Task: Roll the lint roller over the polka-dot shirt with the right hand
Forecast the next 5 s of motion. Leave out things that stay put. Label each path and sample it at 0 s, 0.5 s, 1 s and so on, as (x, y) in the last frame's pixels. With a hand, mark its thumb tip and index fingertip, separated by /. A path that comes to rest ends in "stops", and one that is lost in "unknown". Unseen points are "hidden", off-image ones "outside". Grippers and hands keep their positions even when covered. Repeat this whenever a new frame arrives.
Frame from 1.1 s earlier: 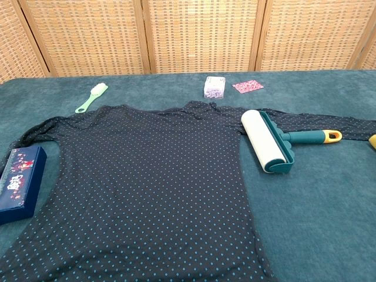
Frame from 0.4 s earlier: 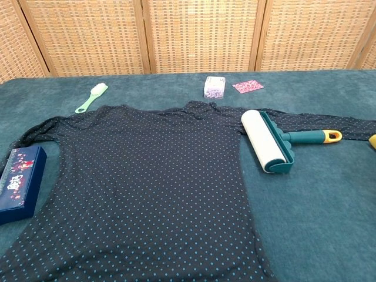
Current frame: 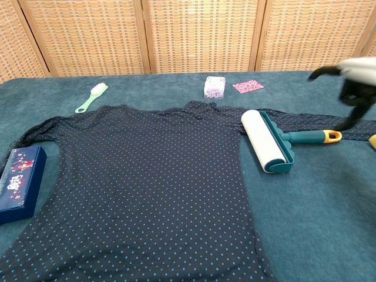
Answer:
teal lint roller with white roll: (278, 140) (278, 140) (278, 140) (278, 140) (276, 128) (260, 109) (240, 124) (228, 139) (207, 155) (177, 174) (179, 175)
right robot hand: (335, 129)/(309, 79) (305, 140)/(292, 118) (300, 142)/(288, 126) (295, 146)/(286, 132) (293, 133)/(286, 119) (284, 103)/(274, 92) (263, 118)/(250, 105) (249, 128)/(236, 117) (227, 143)/(213, 131) (197, 159)/(182, 148) (199, 159)/(184, 148)

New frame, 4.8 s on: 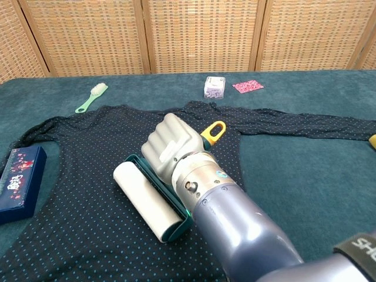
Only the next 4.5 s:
teal lint roller with white roll: (160, 187) (206, 157) (236, 142) (195, 172) (184, 183) (219, 164) (250, 150) (251, 153) stops
right robot hand: (180, 170)/(165, 159) (226, 142)/(211, 132) (254, 125)/(240, 115) (215, 152)/(200, 142) (205, 161)/(190, 151) (239, 144)/(225, 135) (272, 129)/(247, 115) (298, 122)/(253, 86) (331, 109)/(282, 55) outside

